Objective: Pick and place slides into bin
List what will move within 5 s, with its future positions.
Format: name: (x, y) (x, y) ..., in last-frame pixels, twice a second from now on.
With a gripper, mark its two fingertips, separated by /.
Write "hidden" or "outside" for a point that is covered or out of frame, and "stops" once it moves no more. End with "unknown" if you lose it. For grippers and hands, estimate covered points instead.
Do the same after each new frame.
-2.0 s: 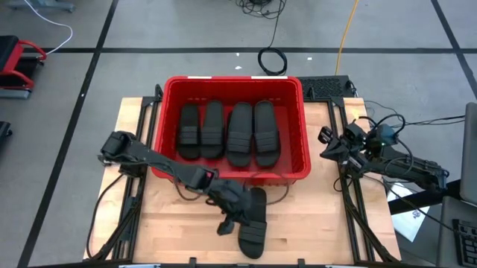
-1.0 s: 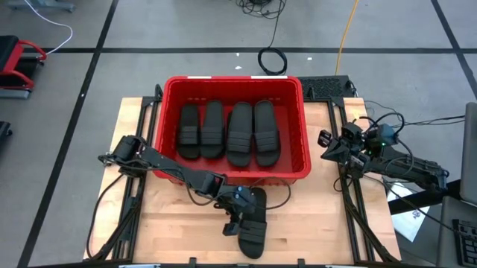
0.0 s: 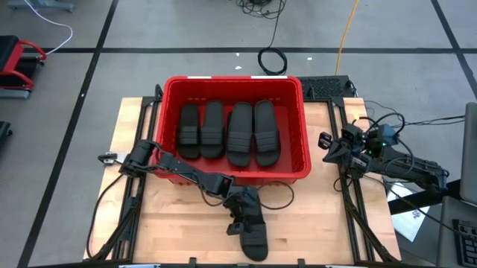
black slide sandal: (252, 224) (260, 228) (229, 187) (198, 146) (183, 100) (210, 120) (213, 126) (211, 89) (175, 58) (158, 94) (178, 118)
robot's left gripper: (251, 230)/(250, 234) (254, 240)/(254, 240) (236, 205)/(235, 205) (203, 165)/(203, 166) (182, 120)/(182, 120) (191, 127)/(191, 127) (200, 128)/(200, 128) (212, 93)/(212, 93) (178, 70)/(178, 70) (163, 100)/(163, 100) (178, 129)/(178, 129)
robot's right gripper: (329, 158)/(329, 158) (330, 161)/(330, 161) (334, 160)/(334, 160) (322, 155)/(322, 155) (312, 134)/(312, 134) (312, 126)/(312, 126) (310, 127)/(310, 127) (309, 126)/(309, 126) (308, 125)/(308, 125) stops

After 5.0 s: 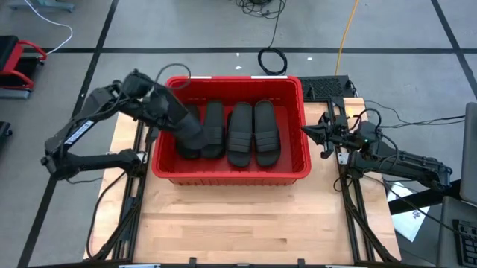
black slide sandal: (178, 118) (121, 91) (115, 94) (121, 89) (128, 89) (157, 100) (176, 103) (187, 127) (184, 132) (180, 137) (181, 132)
robot's left gripper: (178, 129)/(178, 129) (132, 97)/(132, 97) (125, 85)/(125, 85) (141, 85)/(141, 85) (151, 94)/(151, 94) (164, 106)/(164, 106) (176, 111)/(176, 111) (185, 135)/(185, 135) (181, 143)/(181, 143) (171, 156)/(171, 156) (173, 148)/(173, 148)

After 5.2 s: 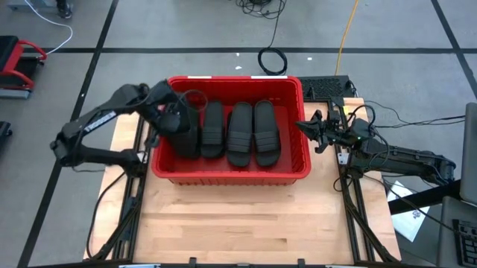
robot's left gripper: (175, 138)/(175, 138) (179, 130)/(179, 130) (183, 132)/(183, 132) (186, 135)/(186, 135) (187, 126)/(186, 130) (184, 117)/(183, 126) (183, 110)/(182, 113) (165, 108)/(165, 108) (180, 114)/(180, 114) (182, 122)/(182, 122) (157, 120)/(157, 120)
robot's right gripper: (299, 120)/(299, 120) (299, 120)/(299, 120) (299, 120)/(299, 120) (300, 119)/(300, 119) (301, 119)/(301, 119) (301, 119)/(301, 119) (302, 120)/(302, 120) (300, 118)/(300, 118) (306, 119)/(306, 119) (314, 125)/(314, 125) (313, 131)/(313, 131)

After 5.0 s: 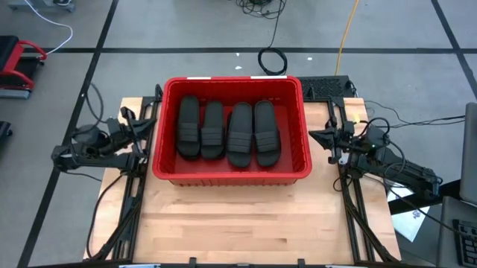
robot's left gripper: (157, 120)/(157, 120) (163, 130)/(163, 130) (161, 132)/(161, 132) (161, 129)/(161, 130) (162, 133)/(162, 134) (163, 135)/(163, 136) (164, 140)/(163, 142) stops
robot's right gripper: (313, 131)/(313, 131) (308, 134)/(308, 134) (308, 138)/(308, 138) stops

